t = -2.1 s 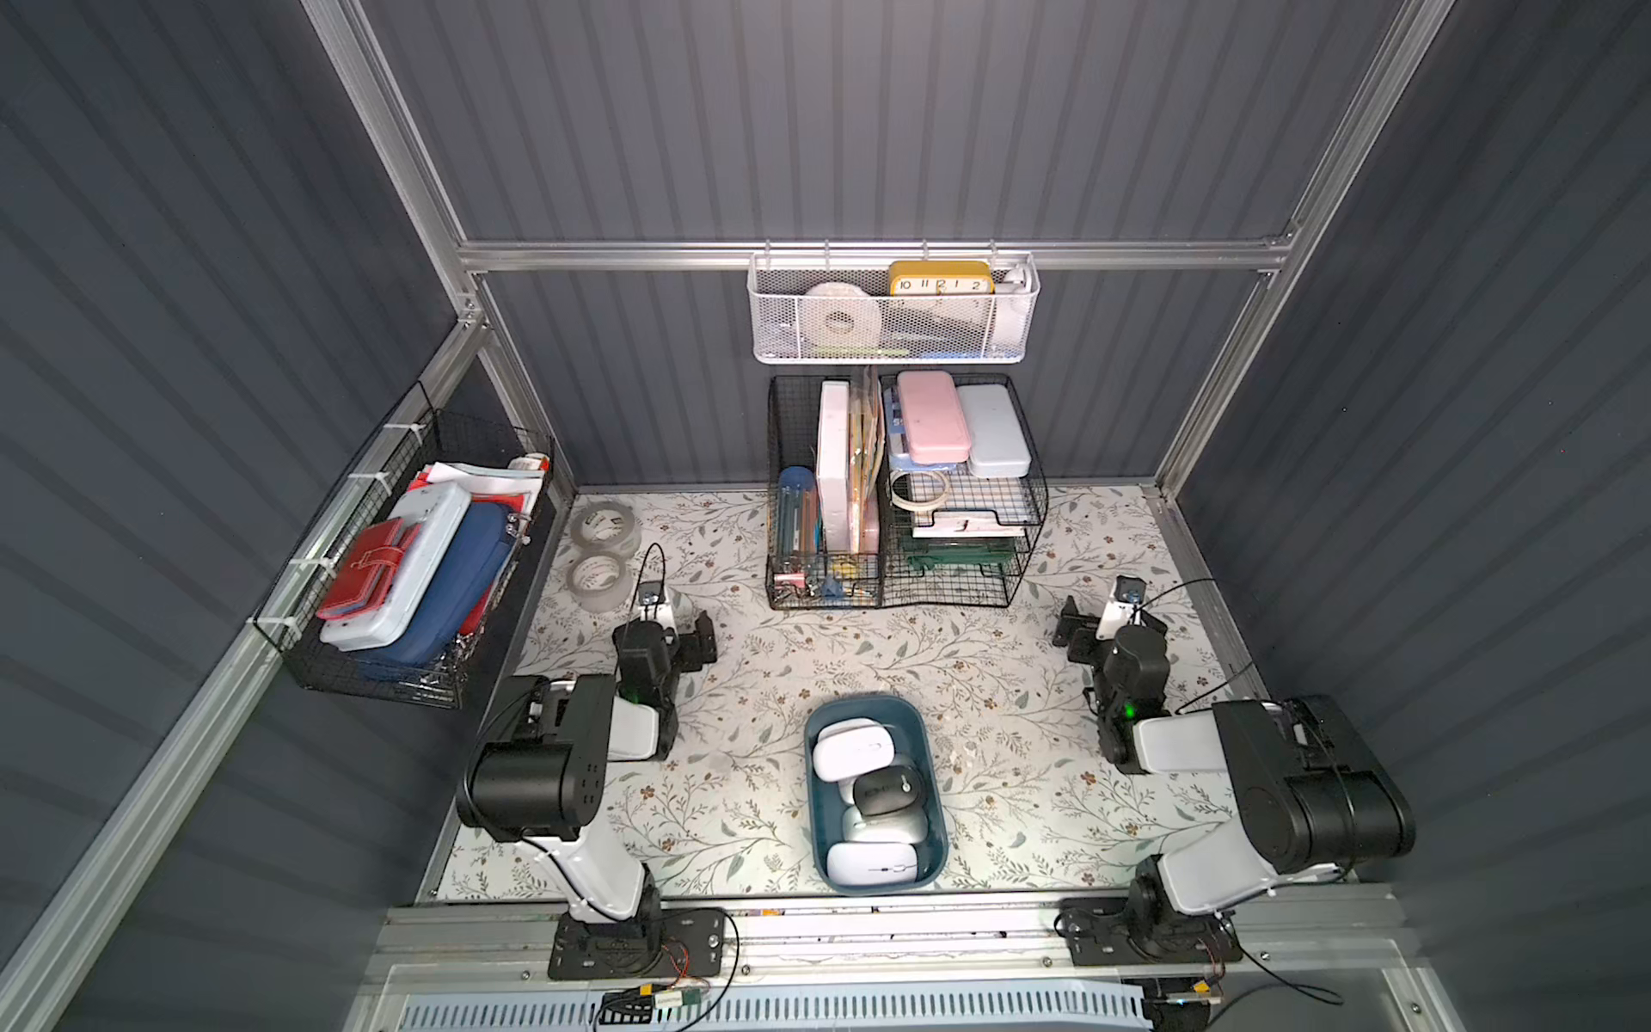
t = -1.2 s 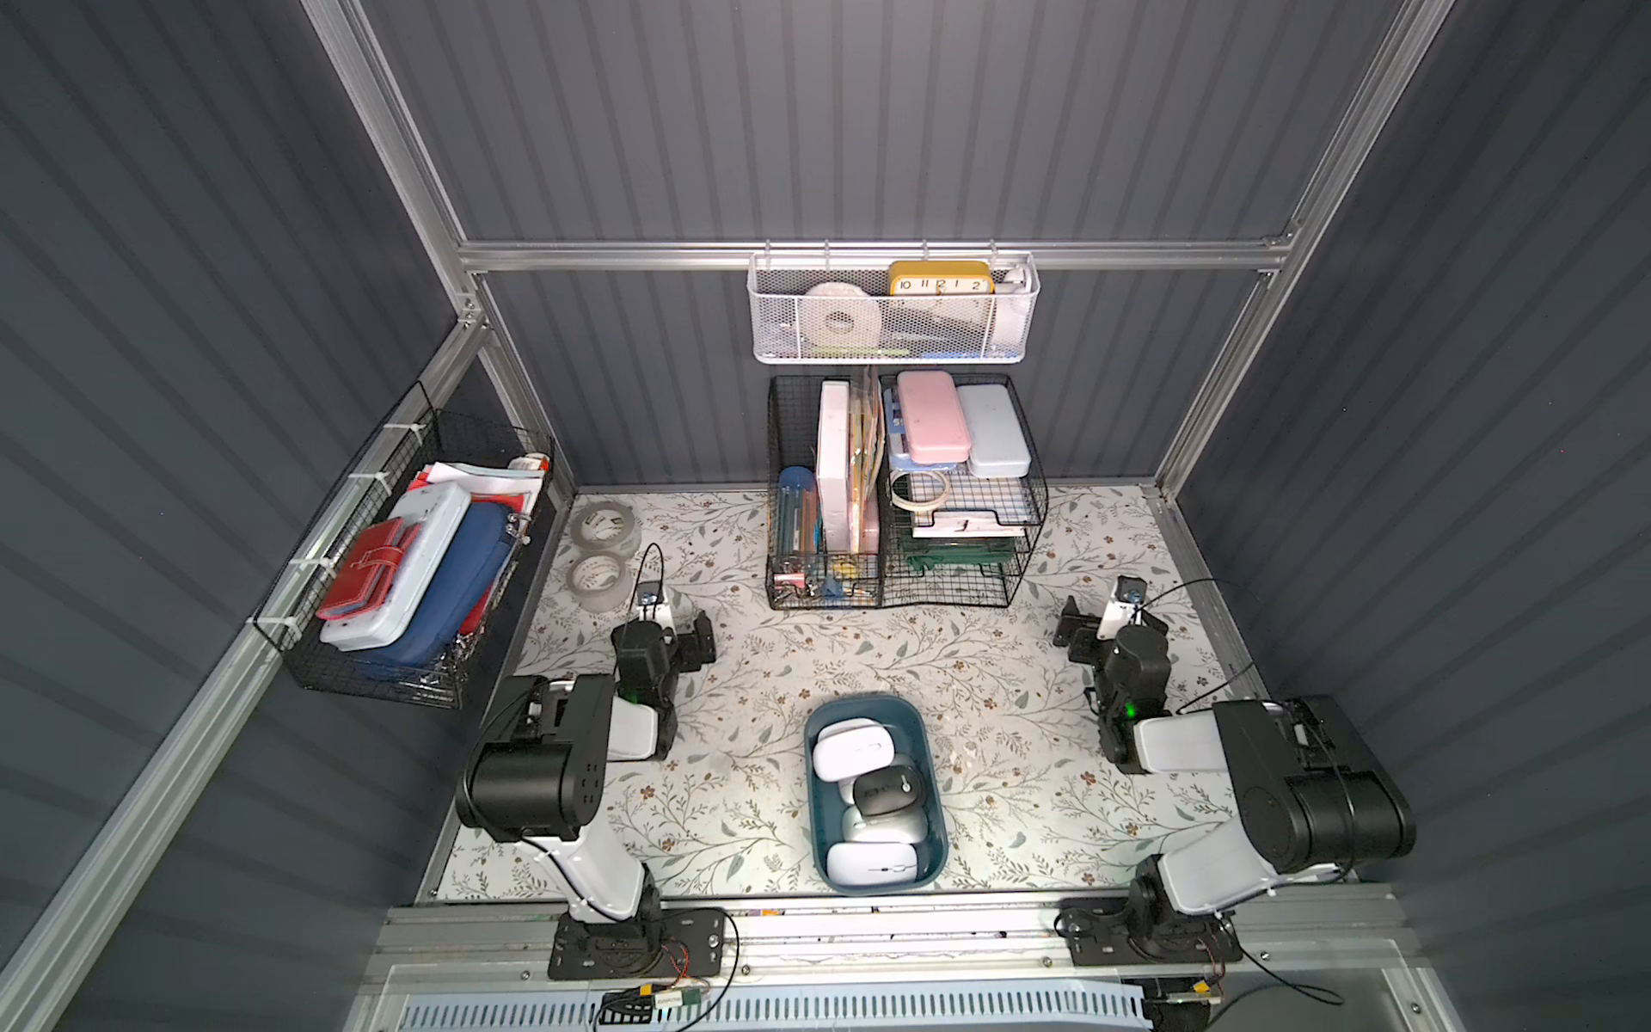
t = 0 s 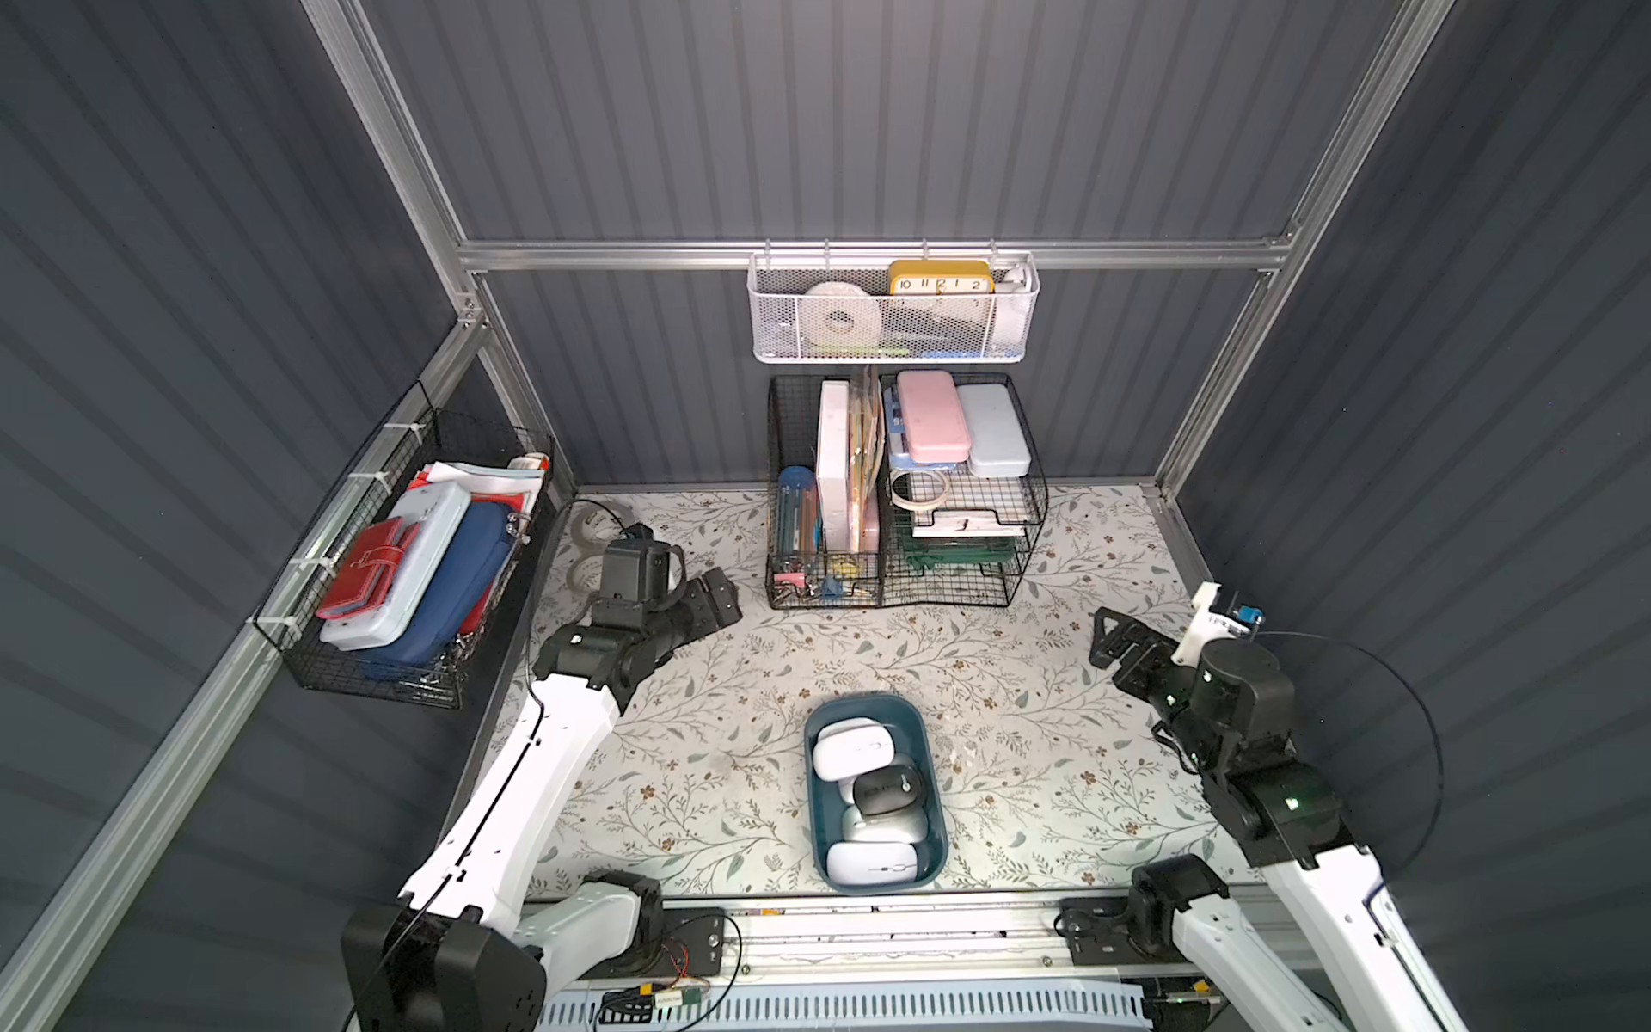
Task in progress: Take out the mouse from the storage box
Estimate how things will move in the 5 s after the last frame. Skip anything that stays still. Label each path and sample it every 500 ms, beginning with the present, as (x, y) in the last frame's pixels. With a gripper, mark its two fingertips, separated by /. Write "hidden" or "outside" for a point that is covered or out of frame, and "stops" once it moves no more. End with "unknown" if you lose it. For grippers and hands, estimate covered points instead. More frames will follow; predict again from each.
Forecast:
teal storage box: (875, 789) (875, 789) (875, 789) (879, 787) (892, 762) (903, 734) (903, 730) (903, 730) (904, 729) (911, 715) (911, 694)
black mouse: (882, 789) (882, 789) (883, 789) (888, 786) (905, 760) (916, 734) (916, 730) (916, 730) (916, 730) (924, 718) (923, 699)
white mouse: (851, 748) (854, 748) (858, 747) (867, 743) (888, 719) (897, 692) (895, 686) (895, 686) (897, 686) (914, 673) (918, 653)
large white mouse: (872, 862) (872, 862) (872, 862) (872, 857) (879, 824) (890, 793) (890, 789) (890, 789) (890, 788) (892, 765) (887, 740)
silver mouse: (885, 823) (885, 823) (885, 823) (887, 820) (899, 794) (908, 765) (908, 761) (908, 761) (909, 760) (915, 743) (911, 720)
silver mouse: (875, 787) (875, 787) (875, 787) (880, 784) (898, 759) (911, 731) (911, 728) (911, 728) (911, 728) hidden hidden
robot's left gripper: (671, 618)/(732, 592) (745, 758)/(804, 742) (801, 786)/(852, 778) (820, 770)/(865, 762) (848, 734)/(892, 726) (856, 697)/(901, 688) (823, 715)/(875, 711) (824, 748)/(866, 747) (853, 715)/(859, 715) (870, 685)/(873, 686) (863, 660)/(881, 664)
robot's right gripper: (1097, 613)/(1154, 642) (948, 726)/(1006, 732) (898, 742)/(944, 745) (907, 706)/(945, 713) (913, 695)/(947, 702) (922, 660)/(959, 669) (928, 670)/(970, 665) (910, 722)/(950, 703) stops

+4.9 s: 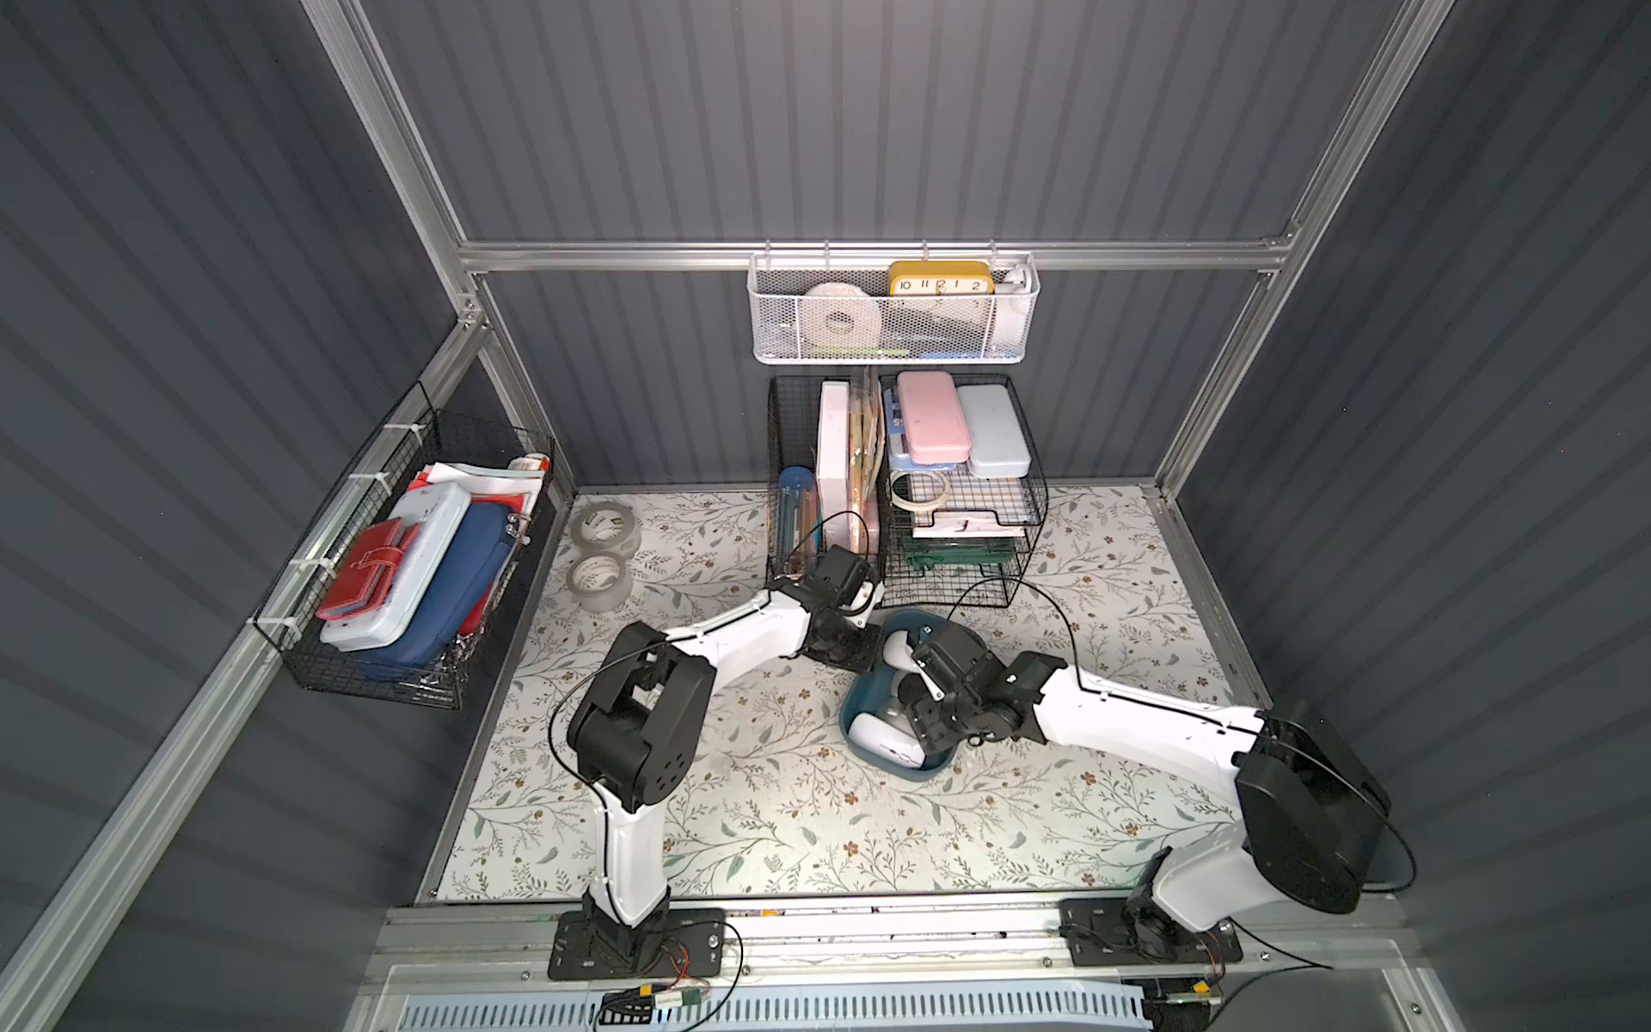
black mouse: (924, 699) (921, 697) (918, 694) (918, 694) (913, 684) (1004, 671) (1028, 689) stops
robot's left gripper: (867, 660)/(881, 663) (841, 669)/(870, 675) (829, 701)/(865, 708) (827, 699)/(864, 706) (820, 704)/(858, 711) (808, 695)/(854, 701) (808, 698)/(854, 703) (815, 715)/(859, 720) (833, 697)/(875, 701) (840, 698)/(867, 700) (850, 692)/(856, 693)
robot's right gripper: (914, 726)/(954, 705) (913, 715)/(952, 691) (904, 712)/(941, 685) (901, 716)/(929, 693) (898, 704)/(928, 683) (975, 669)/(1015, 664) (1022, 707)/(1064, 716) (1004, 705)/(1042, 717) (1004, 680)/(1049, 692) (977, 664)/(1023, 665) (945, 672)/(989, 661)

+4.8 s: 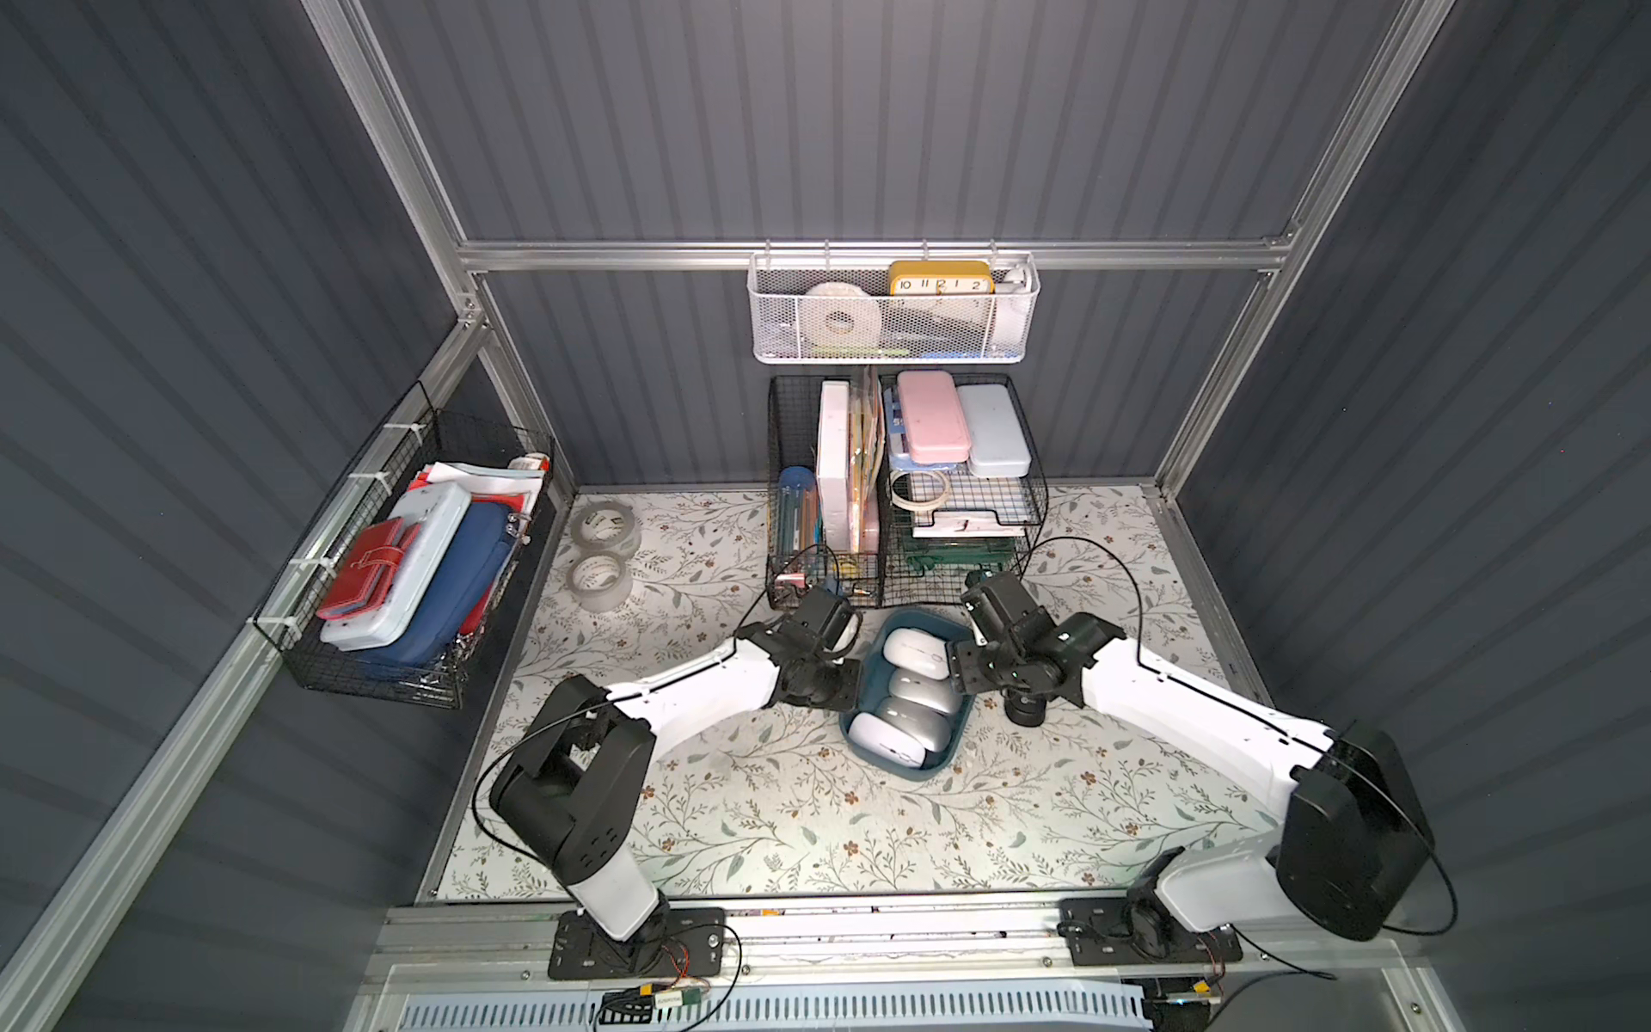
white mouse: (918, 653) (920, 636) (921, 630) (923, 630) (924, 630) (924, 630) (924, 621) (971, 654) (990, 718) (993, 755) (991, 751)
robot's left gripper: (845, 694)/(857, 696) (857, 677)/(861, 678) (858, 668)/(868, 671) (858, 668)/(869, 671) (857, 669)/(872, 673) (852, 671)/(874, 677) (842, 667)/(878, 676) (832, 669)/(872, 678) stops
robot's right gripper: (950, 667)/(995, 659) (933, 663)/(977, 649) (925, 646)/(968, 624) (911, 639)/(949, 609) (904, 651)/(938, 619) (908, 648)/(936, 622) (911, 640)/(942, 620) (953, 669)/(990, 661) (984, 745)/(1024, 751) (974, 763)/(1014, 772) (965, 743)/(1015, 753)

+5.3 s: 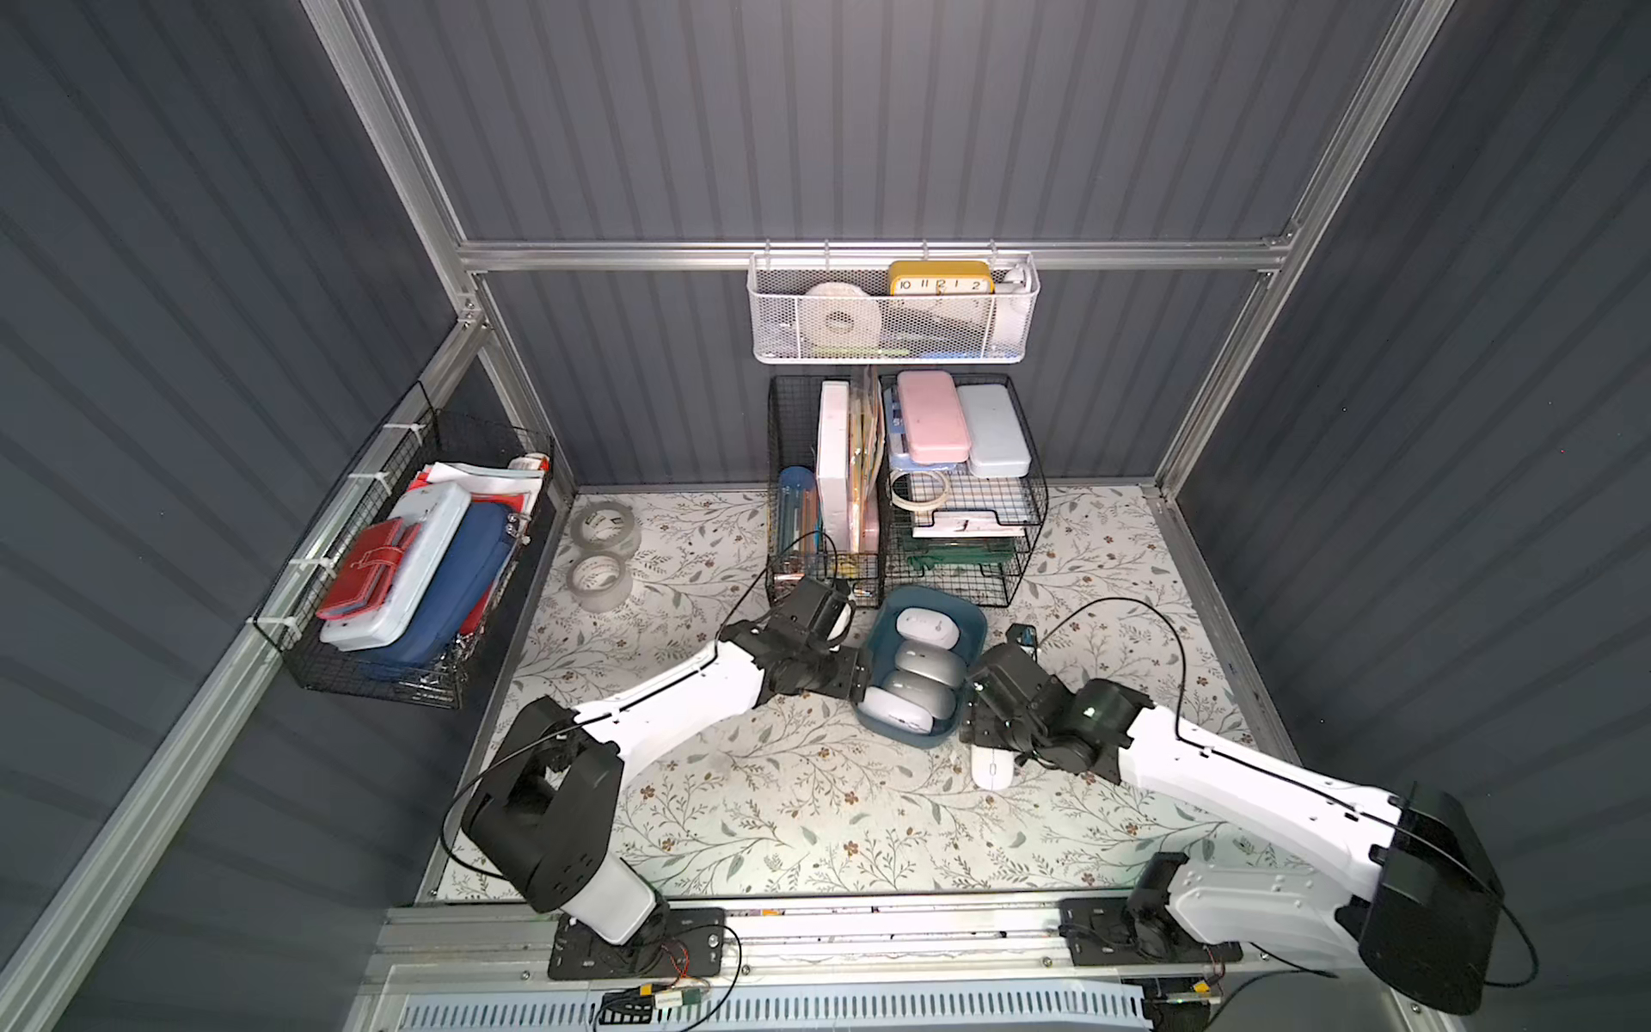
large white mouse: (895, 709) (895, 709) (895, 709) (892, 714) (884, 722) (882, 722) (880, 722) (880, 722) (884, 720) (928, 718) (982, 774)
pinkish white mouse: (926, 627) (926, 627) (926, 627) (926, 627) hidden hidden hidden hidden hidden (957, 666) (957, 666)
robot's right gripper: (964, 713)/(1016, 720) (925, 670)/(972, 665) (917, 683)/(960, 670) (915, 692)/(958, 680) (880, 719)/(921, 701) (858, 722)/(890, 705) (851, 722)/(871, 714) (856, 727)/(876, 719) (865, 725)/(877, 720) (911, 697)/(925, 695) (971, 767)/(985, 768)

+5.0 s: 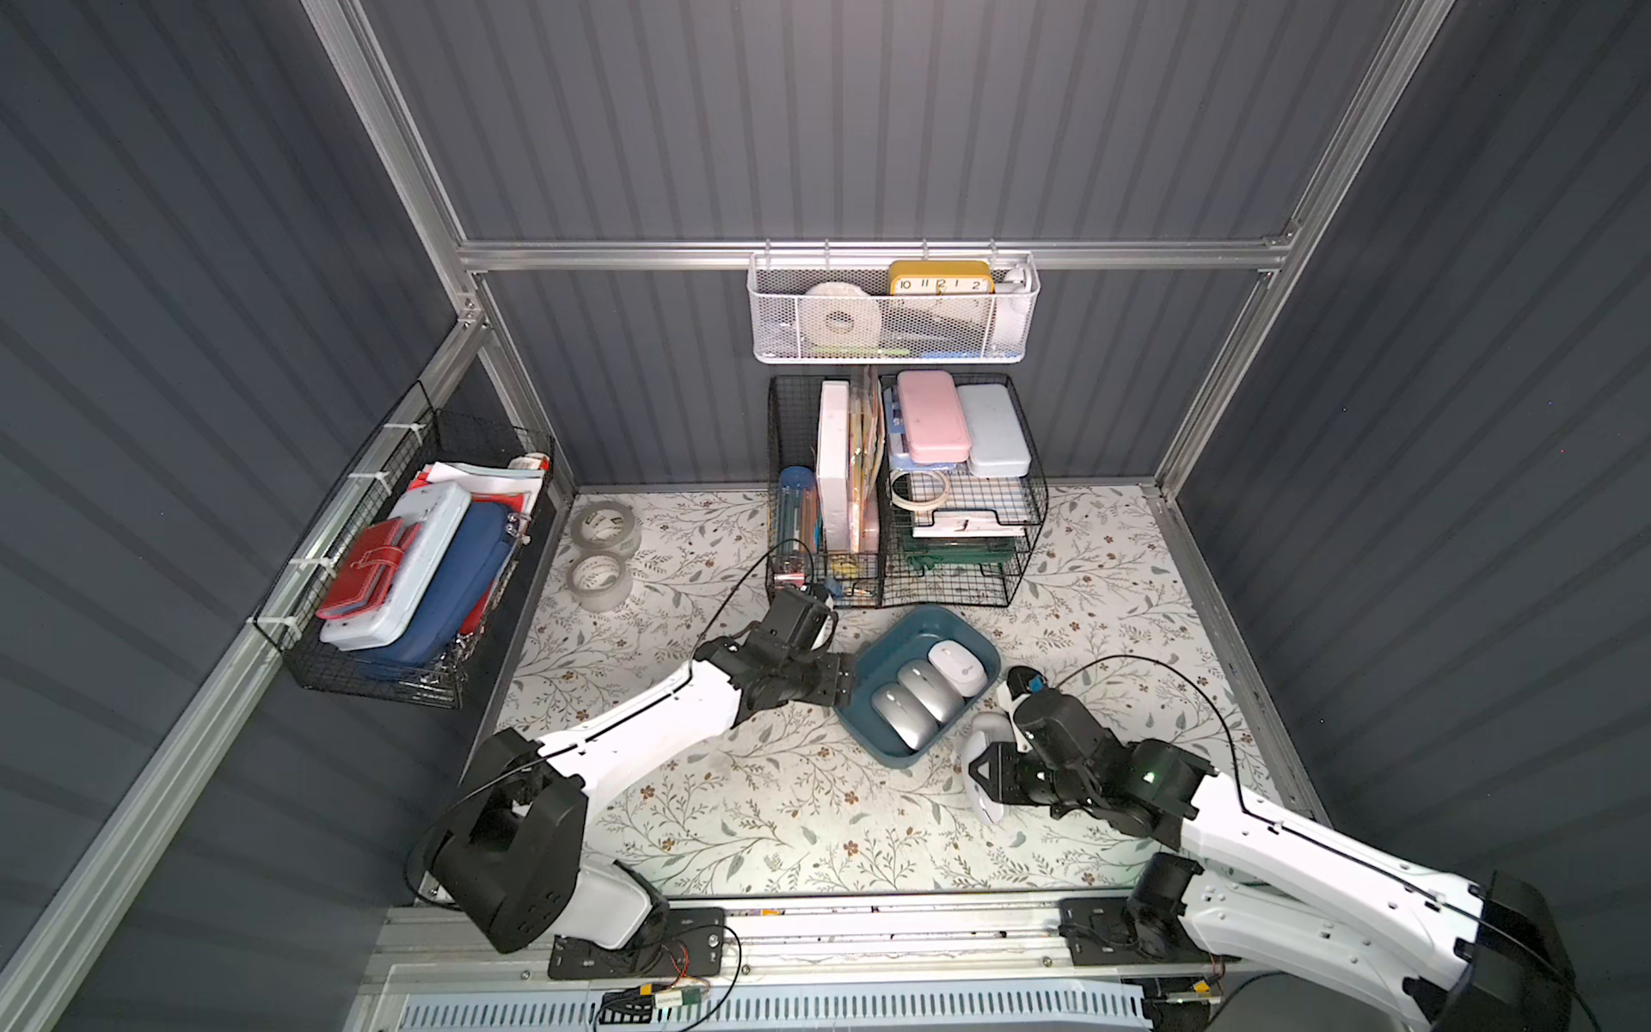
large white mouse: (985, 779) (957, 808) (942, 800) stops
robot's left gripper: (806, 671)/(853, 679) (803, 670)/(852, 678) (802, 669)/(852, 677) (801, 669)/(852, 678) (803, 693)/(853, 692) (826, 708)/(857, 702) (834, 696)/(847, 694) (830, 682)/(839, 681) stops
robot's right gripper: (972, 771)/(986, 772) (947, 799)/(961, 800) (924, 790)/(946, 793) (934, 792)/(970, 795) (940, 740)/(982, 738) (911, 716)/(954, 710) (901, 717)/(943, 711) (883, 700)/(923, 695) (877, 707)/(917, 695) (865, 714)/(906, 699) (868, 711)/(902, 699)

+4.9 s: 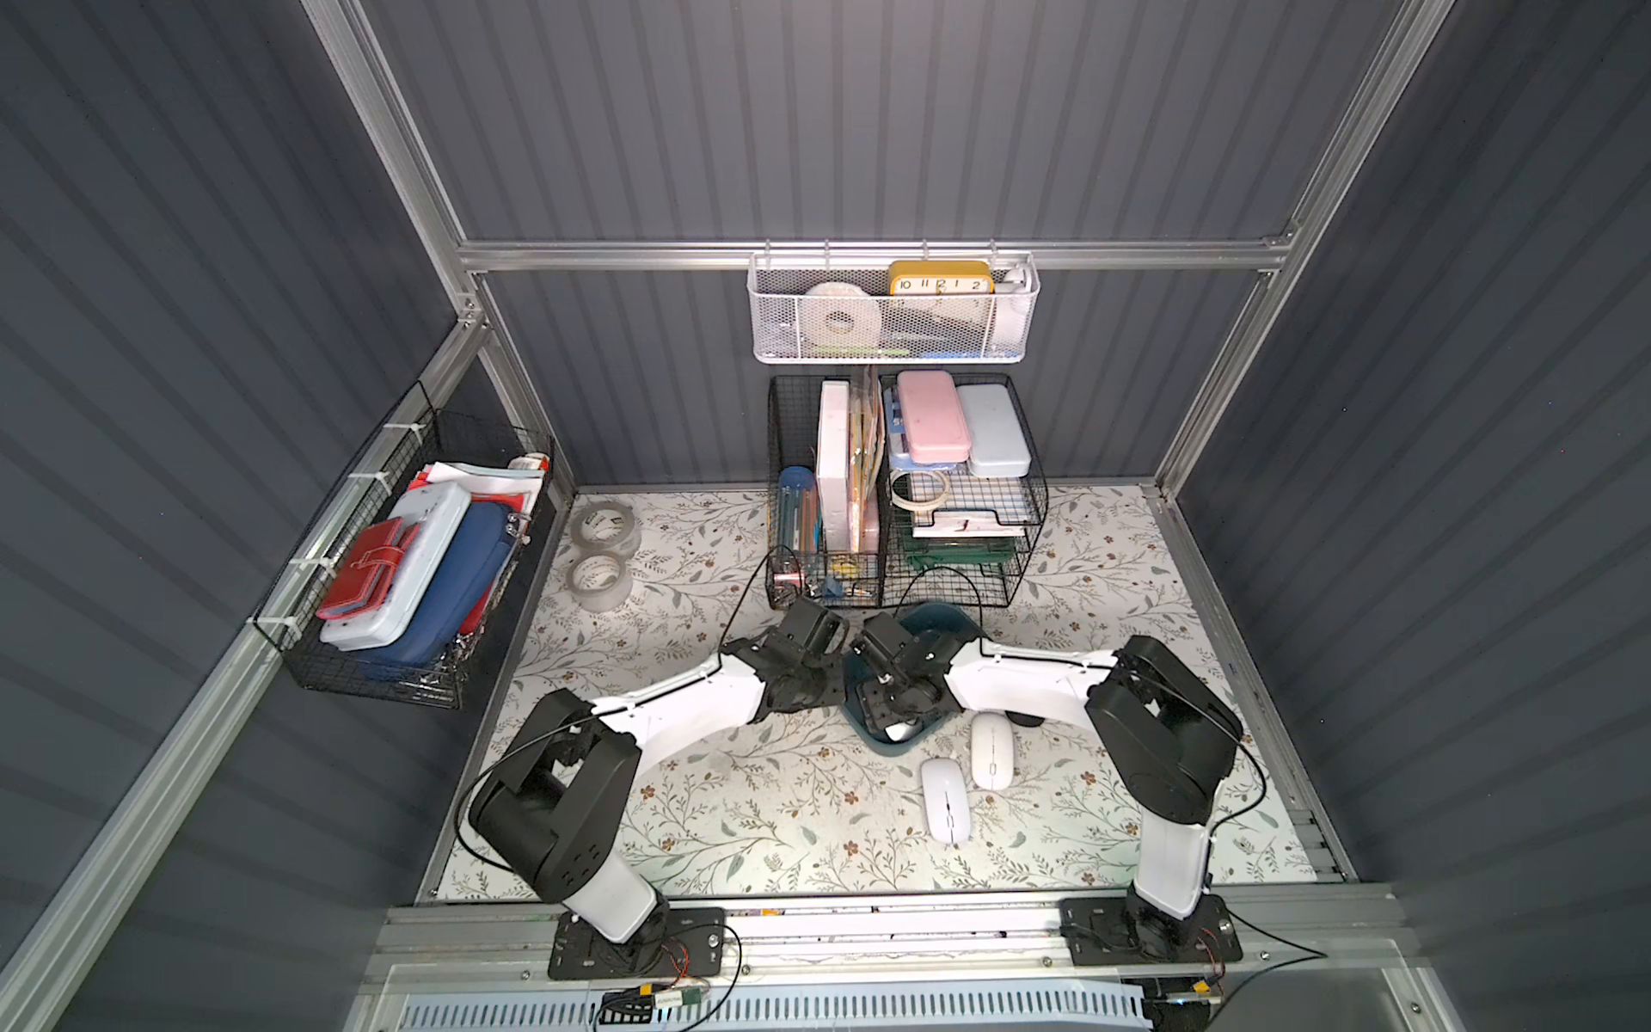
silver mouse: (893, 707) (893, 707) (877, 690) (812, 677) (769, 667) (768, 668) (769, 668) (769, 668) hidden hidden hidden
robot's left gripper: (821, 687)/(840, 684) (812, 688)/(842, 684) (753, 661)/(798, 651) (623, 679)/(695, 644) (607, 695)/(678, 657) (610, 698)/(682, 662) (613, 699)/(684, 662) (650, 692)/(720, 662) (743, 691)/(806, 677) (809, 692)/(854, 685) (823, 696)/(855, 691)
robot's right gripper: (867, 712)/(905, 699) (868, 707)/(902, 696) (867, 684)/(904, 674) (777, 677)/(813, 664) (745, 667)/(780, 655) (746, 677)/(780, 665) (744, 673)/(783, 660) (791, 616)/(838, 605) (901, 661)/(949, 654) (905, 678)/(951, 671) (903, 684)/(949, 677)

